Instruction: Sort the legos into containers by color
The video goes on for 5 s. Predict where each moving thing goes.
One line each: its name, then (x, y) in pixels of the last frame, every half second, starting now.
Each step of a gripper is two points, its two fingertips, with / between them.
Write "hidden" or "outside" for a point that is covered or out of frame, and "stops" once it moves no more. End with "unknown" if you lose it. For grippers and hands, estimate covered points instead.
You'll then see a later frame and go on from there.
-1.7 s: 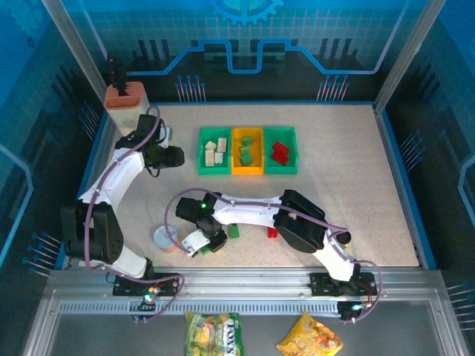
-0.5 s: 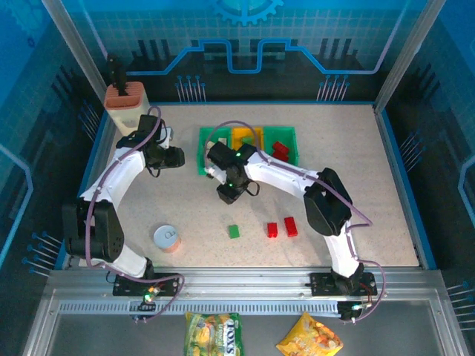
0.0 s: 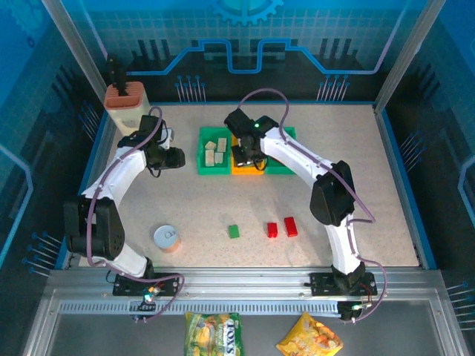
robot's right gripper: (242, 163)/(250, 161) (245, 145)/(253, 143) (249, 148)/(257, 147) (249, 147)/(259, 145) (248, 149)/(257, 146) (237, 171)/(243, 165) (234, 204)/(234, 195) (236, 229)/(234, 217) (239, 239)/(235, 225) (238, 240)/(235, 227) (238, 240)/(236, 232)

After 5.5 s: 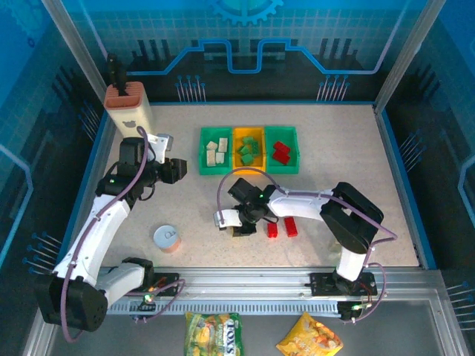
green lego brick: hidden hidden (251, 170) (253, 157) (254, 156) (255, 157) stops
robot's right gripper: (234, 233)/(233, 229) (231, 197)/(232, 193) (245, 166)/(249, 165) (251, 149)/(255, 148) (254, 148)/(259, 148) (254, 148)/(261, 147) (257, 154)/(264, 153) (272, 176)/(272, 176) (272, 209)/(279, 208) (266, 222)/(279, 221) (266, 233)/(278, 232)

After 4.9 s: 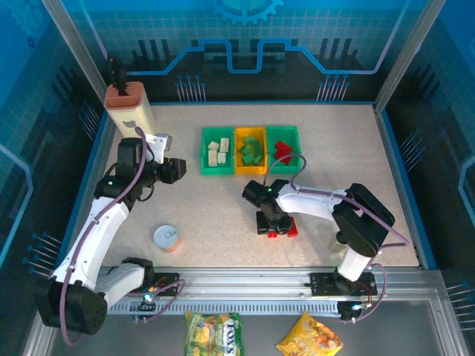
short red lego brick: (272, 230) (271, 230) (269, 229) (270, 214) (274, 189) (277, 169) (279, 150) (279, 143) (275, 145) stops
robot's right gripper: (266, 232)/(279, 231) (266, 233)/(276, 233) (266, 233)/(275, 232) (264, 220)/(273, 219) (274, 183)/(282, 183) (280, 155)/(288, 155) (274, 146)/(282, 146) (273, 145)/(283, 145) (272, 142)/(281, 143) (272, 141)/(281, 143) (281, 152)/(289, 154)

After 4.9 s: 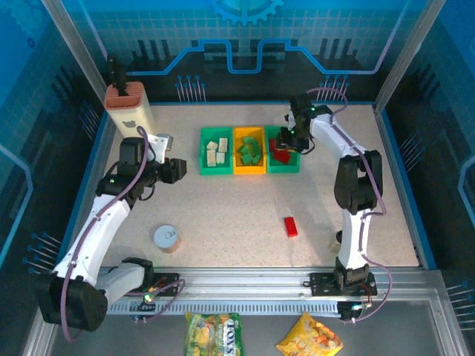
long red lego brick: (291, 227) (291, 227) (291, 227) (291, 228) (291, 229) (292, 230) (289, 225) (286, 214) (286, 178) (286, 151) (284, 147)
robot's right gripper: (279, 149)/(287, 150) (283, 176)/(293, 176) (283, 213)/(294, 211) (283, 225)/(294, 224) (285, 226)/(297, 225) (287, 233)/(299, 231) (288, 233)/(297, 232) (282, 218)/(290, 217) (282, 180)/(290, 180) (282, 153)/(290, 153) (278, 143)/(286, 143)

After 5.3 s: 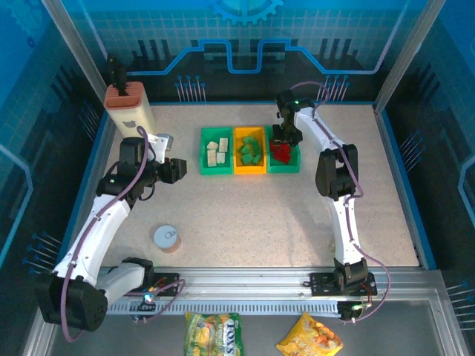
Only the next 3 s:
robot's left gripper: (173, 162)/(185, 164) (172, 162)/(185, 164) (168, 154)/(185, 155) (158, 167)/(184, 164) (149, 174)/(175, 172) (159, 166)/(184, 167) (158, 166)/(182, 168)
robot's right gripper: (278, 145)/(287, 145) (278, 143)/(288, 142) (295, 139)/(308, 139) (313, 157)/(338, 161) (319, 172)/(344, 175) (311, 164)/(336, 164) (307, 168)/(333, 165)

